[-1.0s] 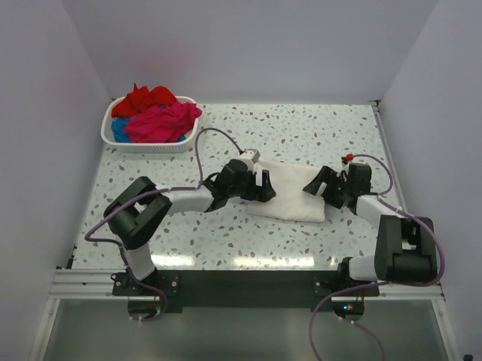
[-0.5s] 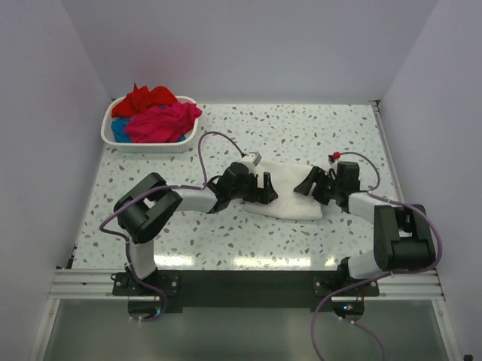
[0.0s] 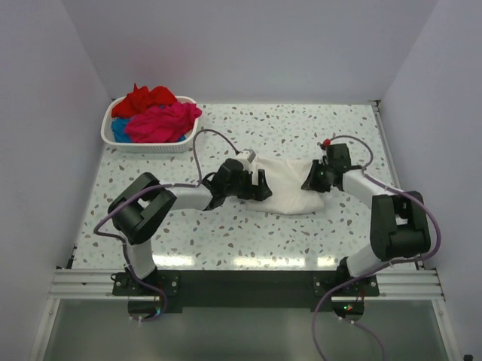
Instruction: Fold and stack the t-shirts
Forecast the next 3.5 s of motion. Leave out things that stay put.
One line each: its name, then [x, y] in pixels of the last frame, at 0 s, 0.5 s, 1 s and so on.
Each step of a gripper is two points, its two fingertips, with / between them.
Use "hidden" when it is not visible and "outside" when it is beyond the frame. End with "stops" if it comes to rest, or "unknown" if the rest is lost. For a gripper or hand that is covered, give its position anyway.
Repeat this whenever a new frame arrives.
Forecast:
folded white t-shirt: [285, 186] [316, 155] [341, 140] [355, 133] stops
robot's left gripper: [251, 189]/[271, 193] [231, 188]/[252, 190] [225, 192]/[247, 194] [221, 195]/[243, 197] [219, 193]/[241, 195] [211, 186]/[234, 189] [199, 184]/[224, 188] [189, 184]/[214, 189]
robot's right gripper: [304, 187]/[305, 188] [336, 154]/[338, 154] [359, 136]/[361, 136] [371, 131]/[373, 131] [368, 125]/[393, 123] [364, 141]/[391, 145] [299, 178]/[324, 179] [285, 198]/[309, 197]

